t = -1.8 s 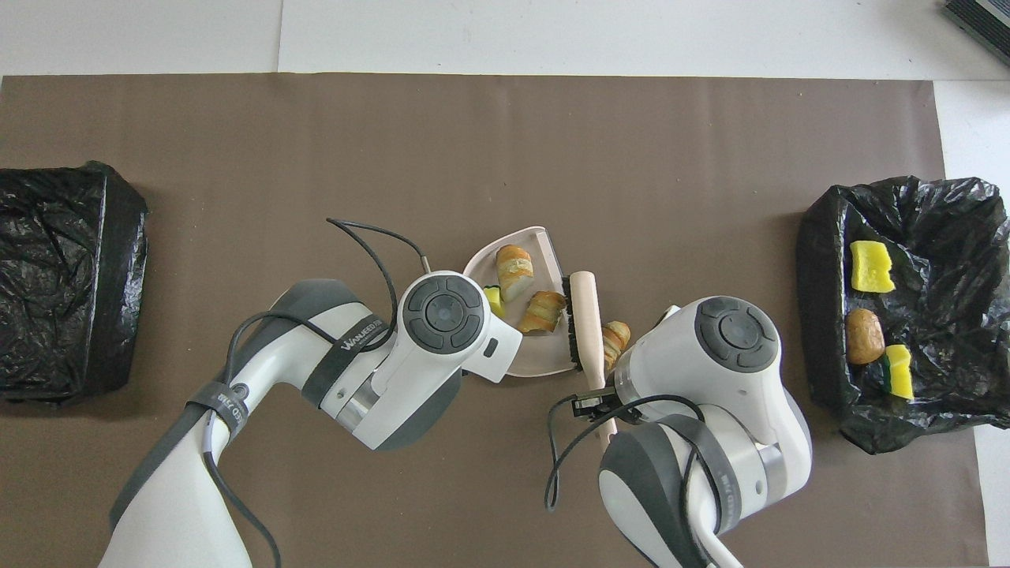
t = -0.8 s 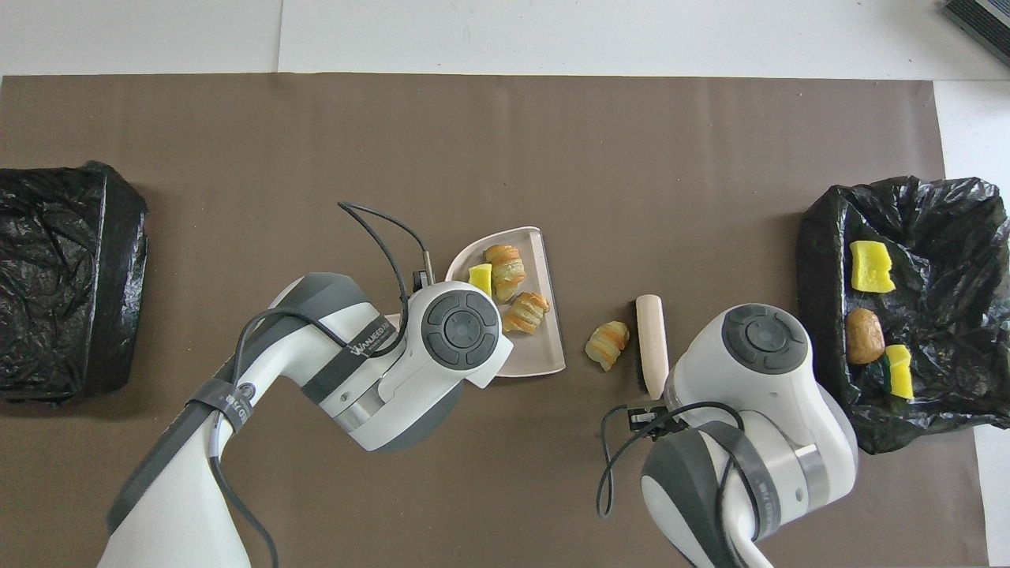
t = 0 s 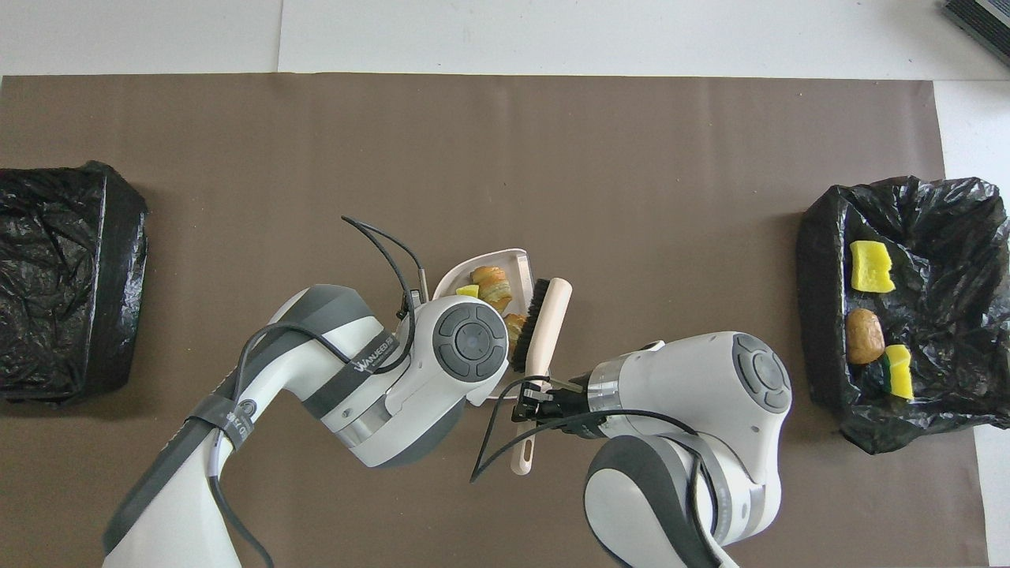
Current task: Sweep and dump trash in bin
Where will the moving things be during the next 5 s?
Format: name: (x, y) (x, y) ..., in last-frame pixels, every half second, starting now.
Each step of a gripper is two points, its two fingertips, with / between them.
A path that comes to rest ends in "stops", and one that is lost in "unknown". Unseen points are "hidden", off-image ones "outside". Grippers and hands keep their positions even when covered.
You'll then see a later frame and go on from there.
beige dustpan: (480, 325) (478, 324) (446, 303) (317, 272) (120, 235) (16, 240) (2, 288) hidden hidden (13, 256) (139, 270)
beige hand brush: (538, 368) (534, 357) (558, 371) (559, 429) (551, 486) (569, 489) stops
yellow sponge piece: (467, 303) (466, 300) (431, 281) (303, 247) (107, 215) hidden hidden hidden (13, 252) hidden hidden
striped bread roll: (492, 289) (491, 287) (458, 267) (340, 233) (147, 192) hidden hidden (68, 321) stops
small croissant: (505, 331) (501, 329) (476, 309) (355, 282) (174, 241) (14, 240) hidden hidden (41, 301) (41, 301) hidden
round flaky pastry: hidden hidden (486, 339) (362, 318) (183, 281) (26, 285) (4, 303) hidden (21, 248) hidden hidden
robot's left gripper: (410, 349)/(407, 329) (409, 349)/(406, 329) (373, 324)/(370, 304) (248, 290)/(246, 267) (26, 274)/(18, 249) outside outside outside outside outside (15, 327)/outside
robot's right gripper: (530, 420)/(515, 415) (520, 406)/(506, 400) (559, 426)/(542, 424) (573, 464)/(556, 462) (557, 547)/(540, 546) (577, 550)/(560, 550) (584, 542)/(538, 541) (604, 450)/(539, 444) (679, 366)/(611, 360) (809, 312)/(735, 304) (883, 304)/(799, 291)

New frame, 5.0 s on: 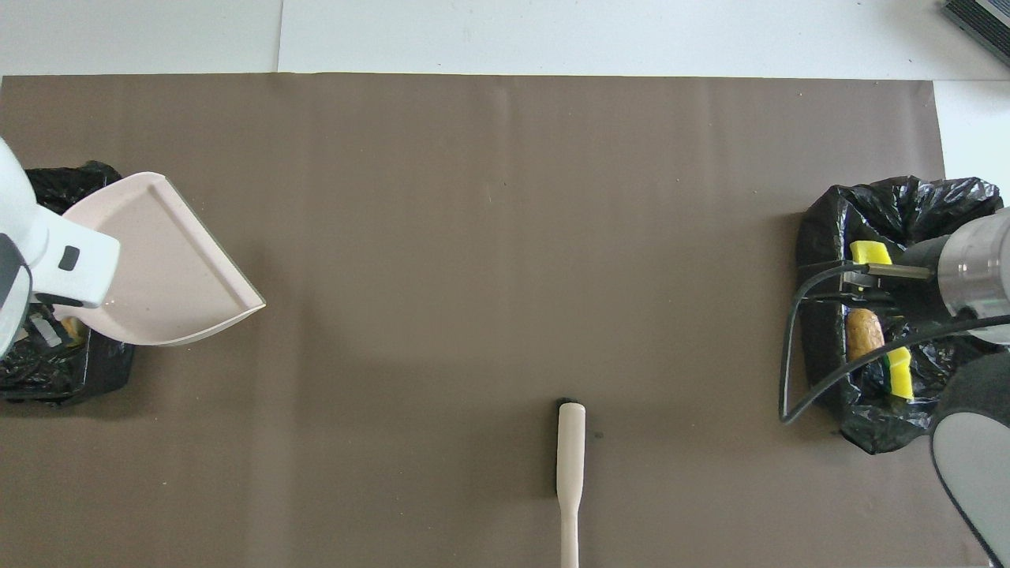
beige dustpan: (148, 271) (307, 268) (462, 254) (502, 231) (519, 229) (529, 242) (531, 249) stops
robot's left gripper: (34, 330)/(17, 307) (242, 339)/(221, 324) (416, 320)/(394, 311) (496, 293)/(474, 287) (526, 297)/(505, 295) (539, 298)/(518, 297) (543, 303)/(508, 303) (500, 256)/(438, 245) (351, 211)/(275, 196) (178, 243)/(82, 224) (96, 243)/outside
robot's right gripper: (885, 304)/(801, 291) (972, 305)/(879, 294) (1008, 304)/(916, 294) (999, 303)/(907, 295) stops

